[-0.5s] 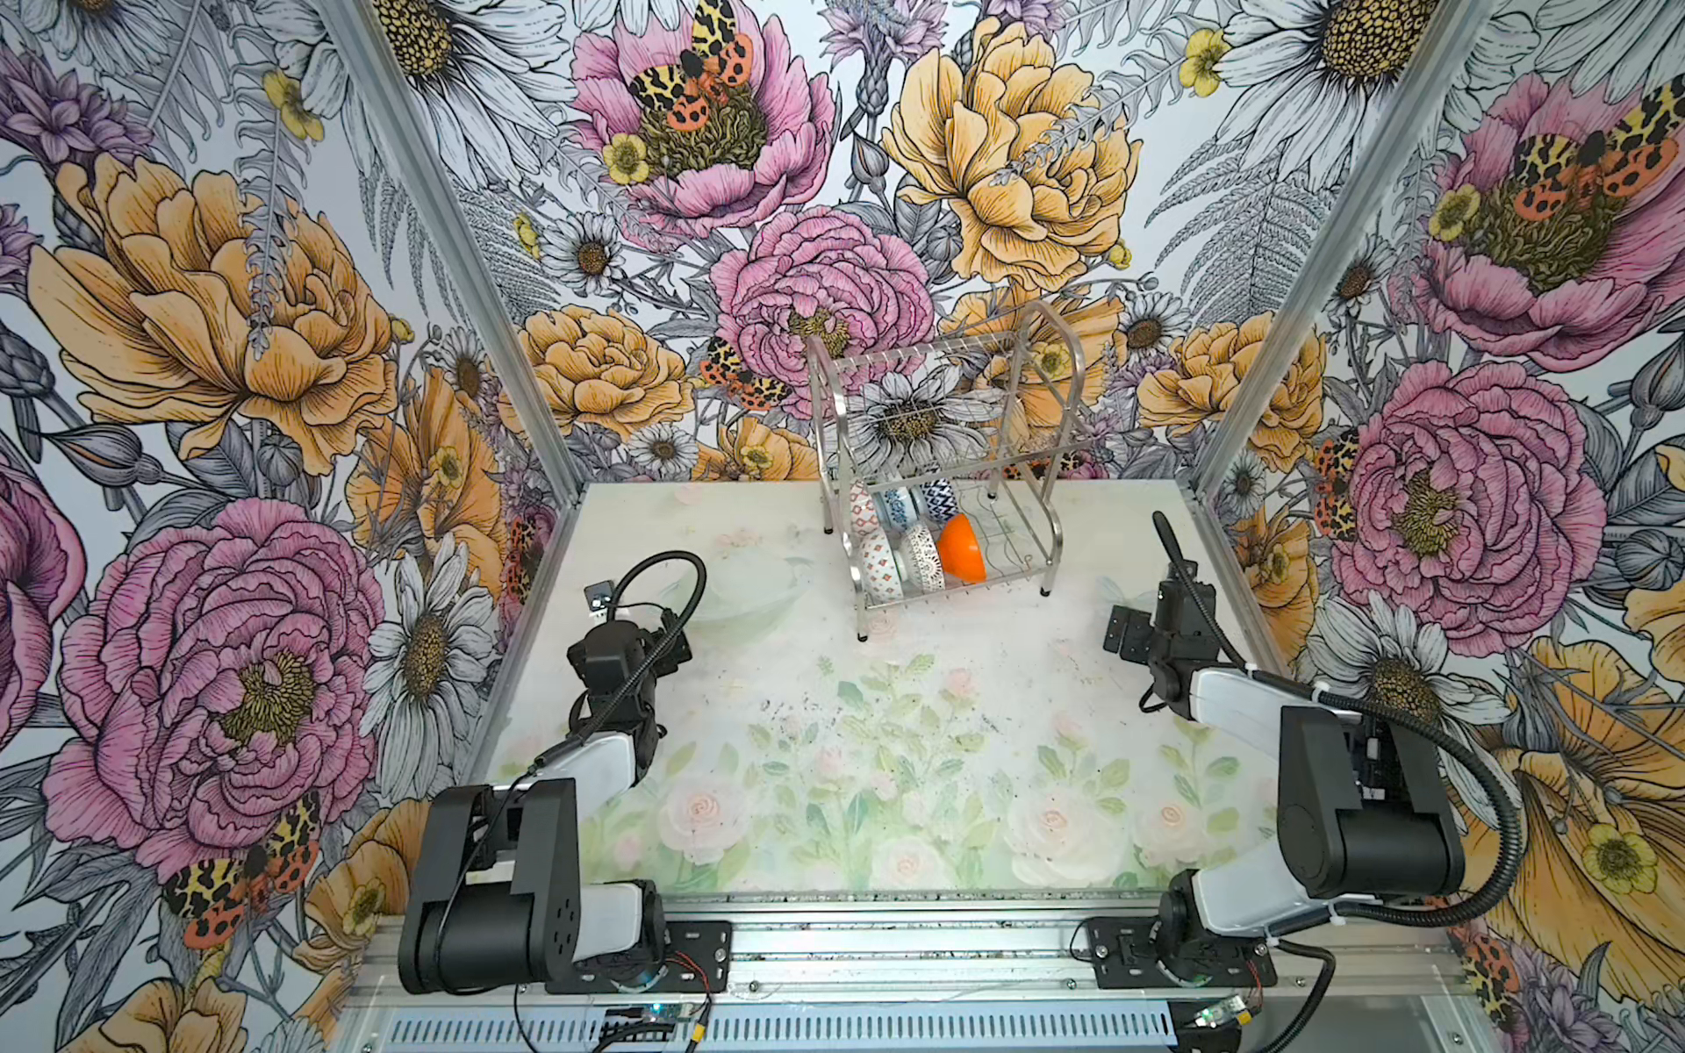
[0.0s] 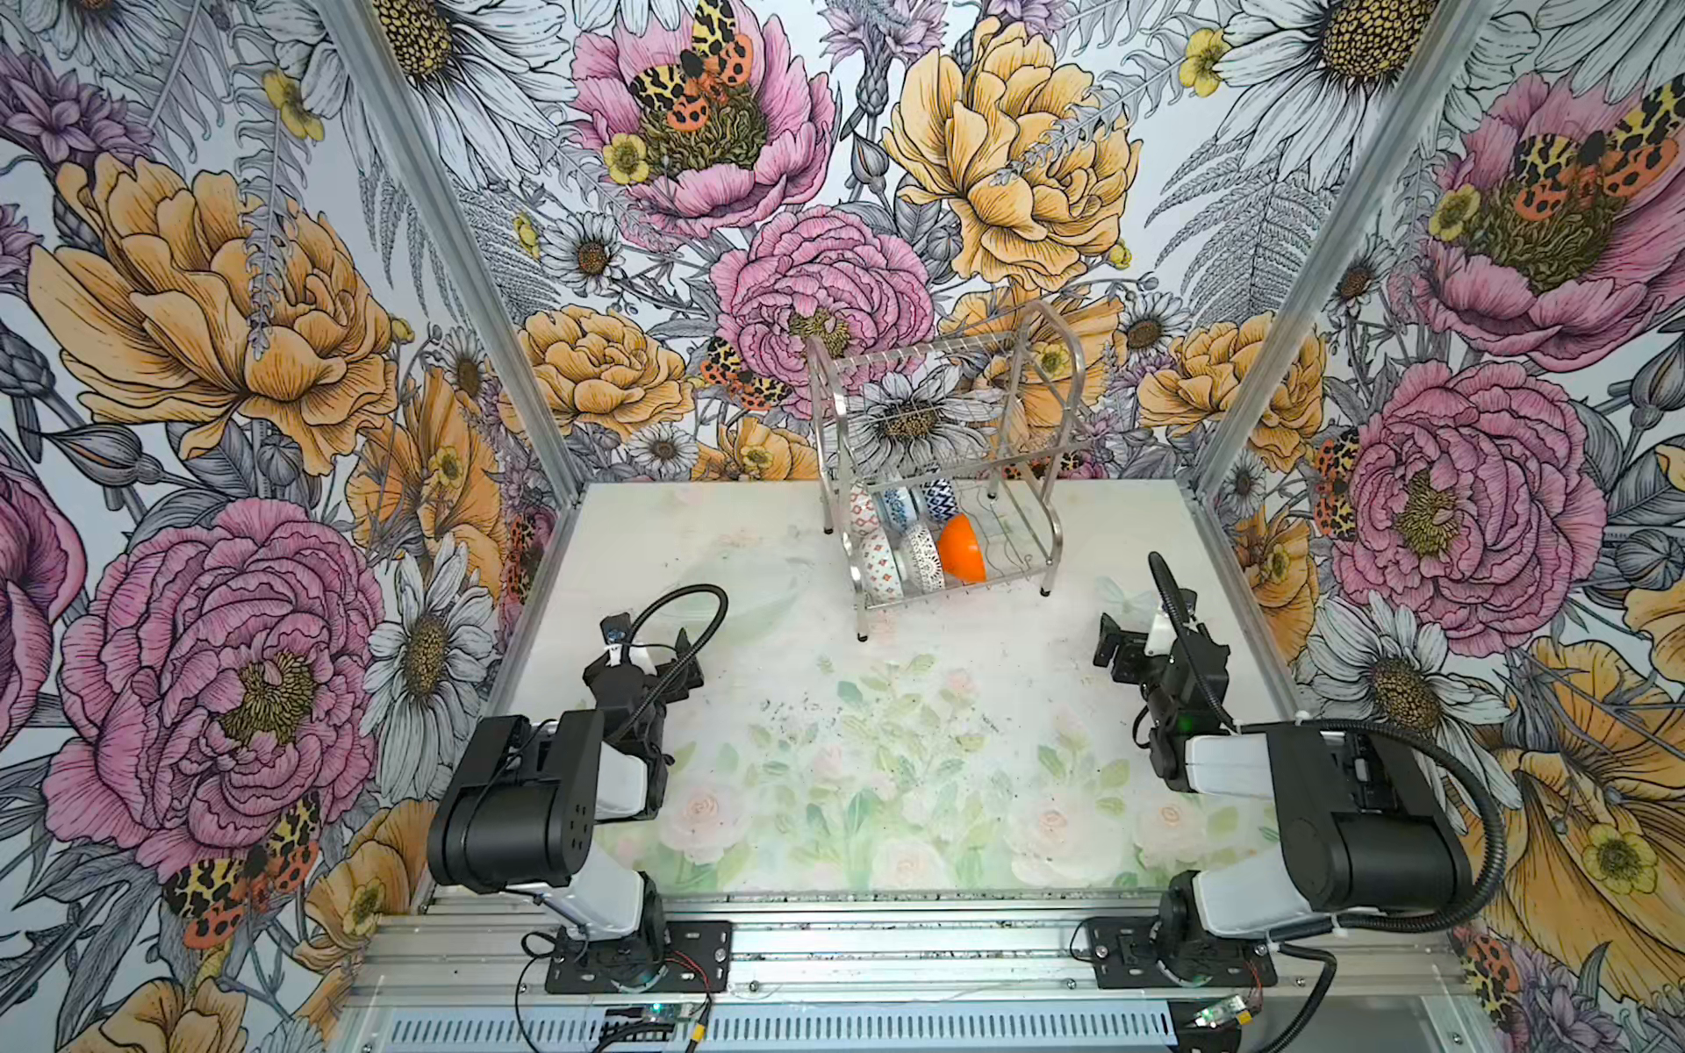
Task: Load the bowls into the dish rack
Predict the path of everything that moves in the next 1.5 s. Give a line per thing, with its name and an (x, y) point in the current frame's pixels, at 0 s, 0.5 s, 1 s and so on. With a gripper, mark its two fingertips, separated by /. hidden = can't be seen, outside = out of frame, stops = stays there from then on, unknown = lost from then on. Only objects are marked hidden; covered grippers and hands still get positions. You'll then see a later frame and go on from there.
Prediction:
robot's left gripper: (619, 646)/(684, 632) (631, 606)/(696, 597) stops

